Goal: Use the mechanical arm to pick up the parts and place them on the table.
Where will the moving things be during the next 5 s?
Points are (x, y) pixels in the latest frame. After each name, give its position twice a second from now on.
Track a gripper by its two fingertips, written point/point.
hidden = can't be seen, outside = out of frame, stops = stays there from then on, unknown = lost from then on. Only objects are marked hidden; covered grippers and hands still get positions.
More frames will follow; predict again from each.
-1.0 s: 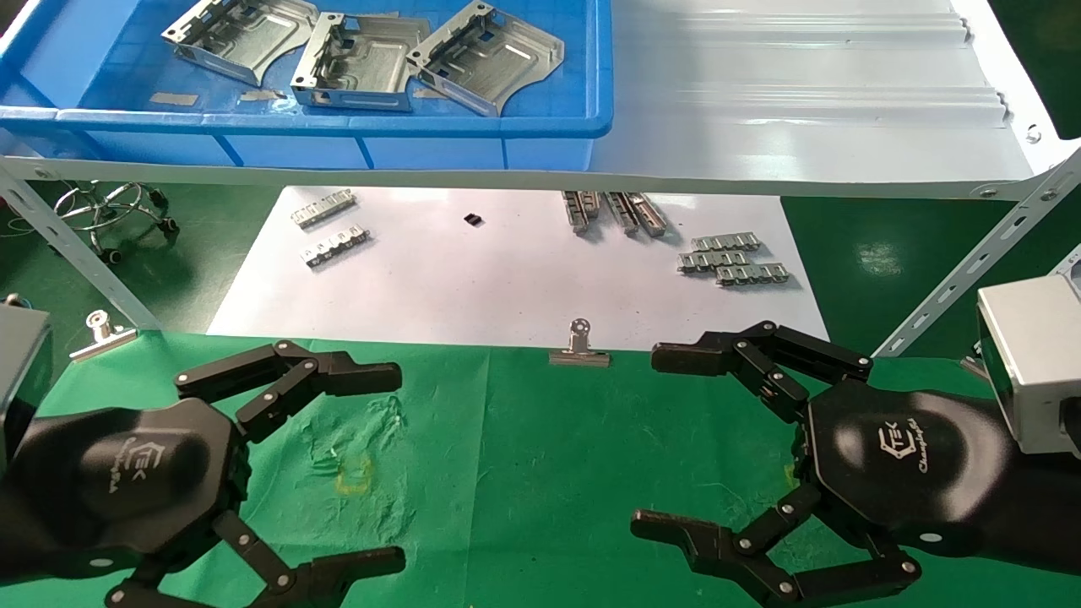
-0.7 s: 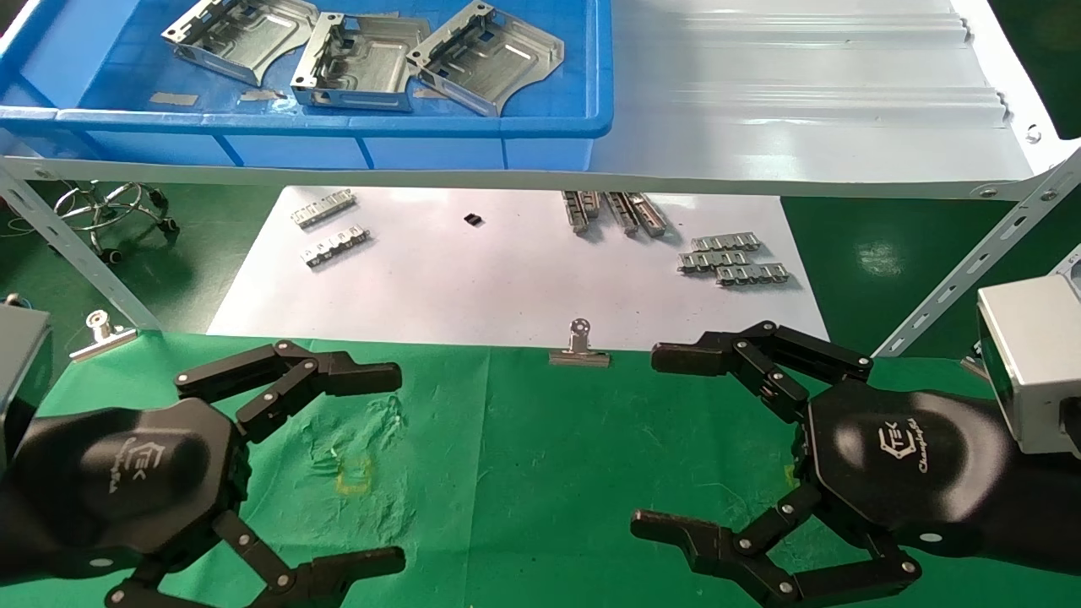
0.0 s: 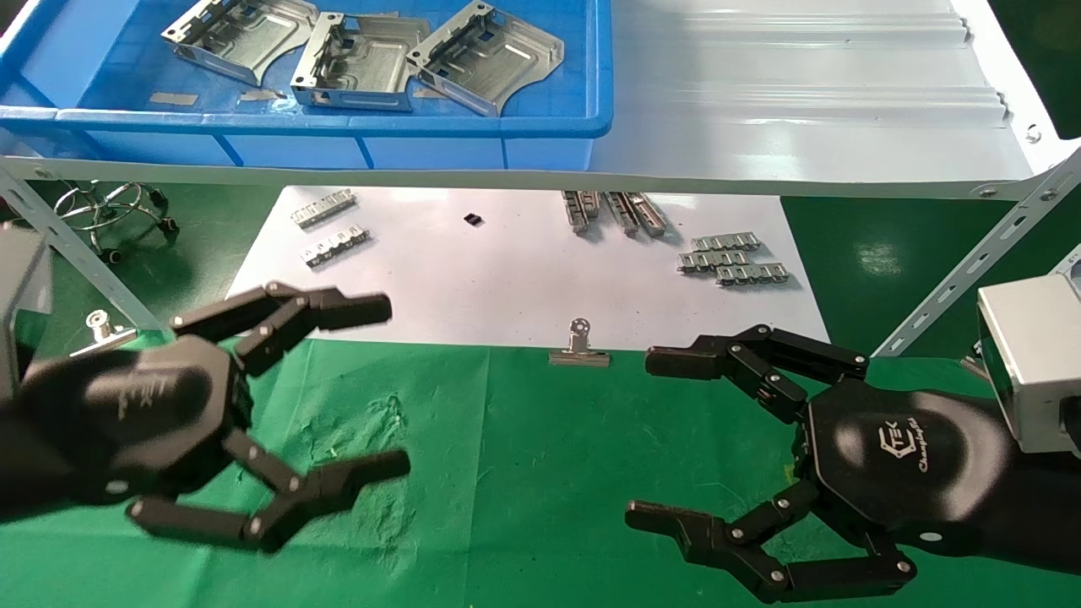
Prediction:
silver stamped metal bracket: (360, 61) (360, 61) (360, 61) (359, 61) (358, 62) (356, 56) (351, 46) (304, 2) (318, 150) (326, 280) (334, 409)
robot's left gripper: (372, 424)/(357, 307) (373, 139)/(322, 80) (338, 53)/(277, 16) (330, 60)/(269, 28) (339, 66)/(286, 38) (331, 64)/(299, 47) (309, 27)/(298, 21) outside (292, 110)/(287, 95) (321, 380)/(322, 366) (329, 447)/(331, 435)
robot's right gripper: (586, 524)/(600, 372) (573, 497)/(585, 389) (565, 460)/(571, 417) (565, 443)/(566, 433) stops

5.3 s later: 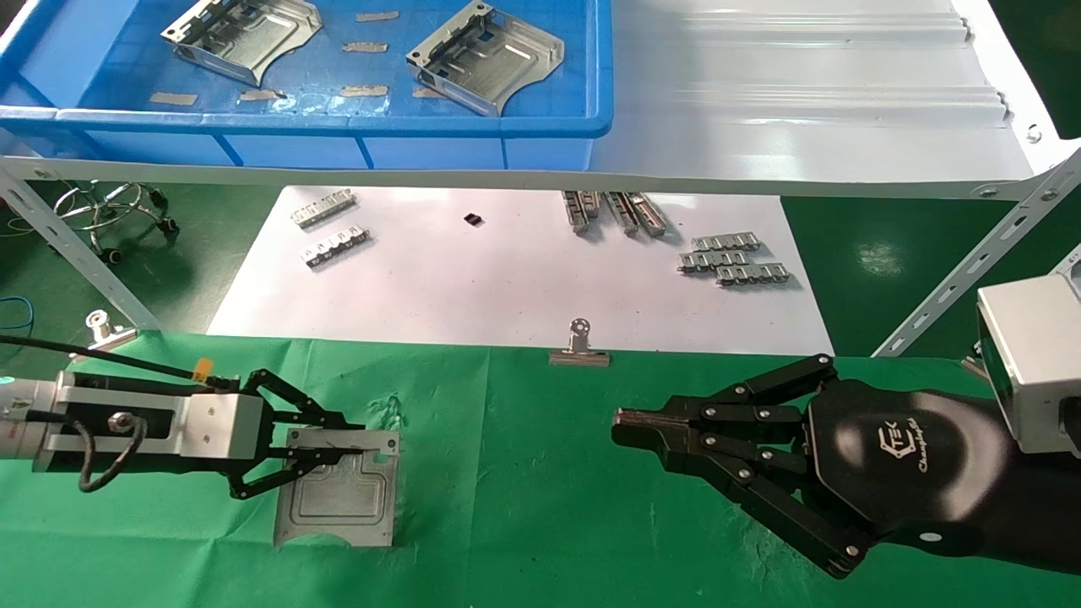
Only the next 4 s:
robot's left gripper: (340, 457)/(342, 445) (348, 456)/(350, 445) (354, 453)/(357, 430) (367, 468)/(368, 410) (376, 484)/(375, 392) (379, 498)/(377, 389) (372, 532)/(374, 401) (361, 580)/(369, 423) (362, 576)/(369, 421)
robot's right gripper: (565, 442)/(566, 434) (565, 442)/(566, 434) (565, 442)/(566, 434) (566, 442)/(567, 434) (565, 455)/(569, 421) (571, 489)/(582, 394) (584, 520)/(598, 374) (589, 528)/(604, 369) (589, 528)/(604, 369)

